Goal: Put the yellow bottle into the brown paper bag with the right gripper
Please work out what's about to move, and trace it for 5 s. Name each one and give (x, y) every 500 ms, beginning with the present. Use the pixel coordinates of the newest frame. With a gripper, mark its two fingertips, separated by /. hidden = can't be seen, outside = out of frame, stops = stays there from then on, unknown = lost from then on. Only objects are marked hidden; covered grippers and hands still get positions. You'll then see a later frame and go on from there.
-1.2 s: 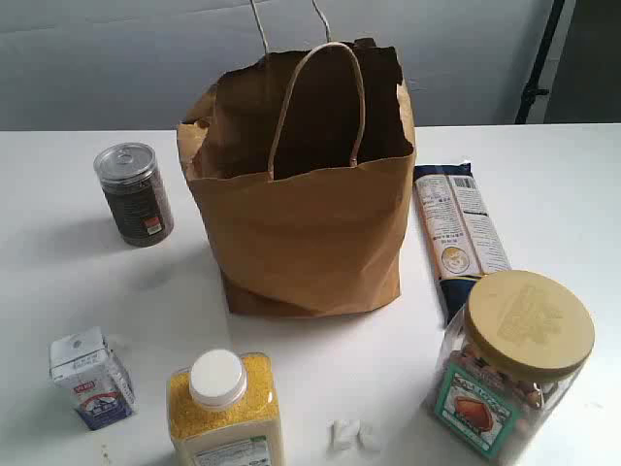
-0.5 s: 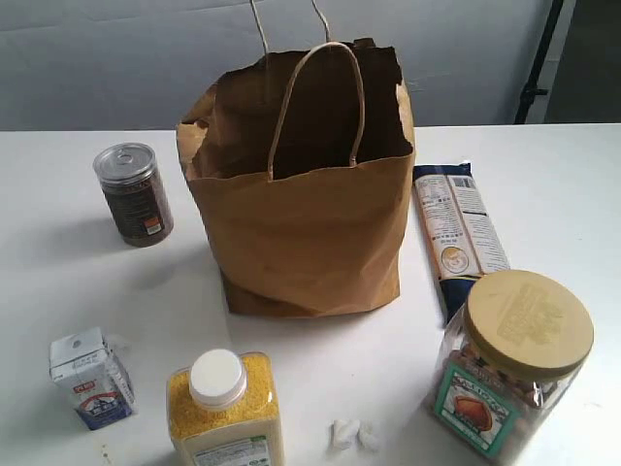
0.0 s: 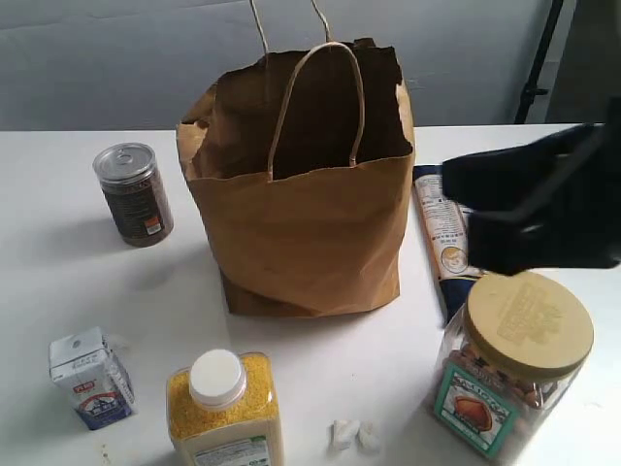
yellow bottle with white cap: (226, 417) (226, 417) (226, 417) (196, 402) (93, 255) (144, 65) (268, 26) (320, 66) (325, 138) hidden hidden
brown paper bag: (301, 181) (301, 181) (301, 181) (301, 181) (301, 181) (301, 181) (301, 183) (300, 187) (302, 166) (302, 141) (302, 139)
robot's right gripper: (460, 177)/(460, 177) (241, 332)/(268, 311) (205, 464)/(229, 359) (207, 453)/(229, 378) (26, 298)/(87, 218) (98, 2)/outside outside (283, 43)/(336, 7) (268, 27)/outside outside (533, 46)/(533, 46)

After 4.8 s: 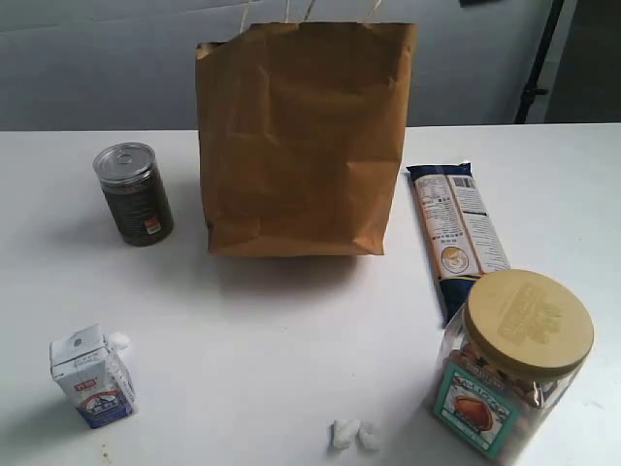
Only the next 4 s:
robot's right gripper: outside (596, 155)/(596, 155) outside outside outside stops

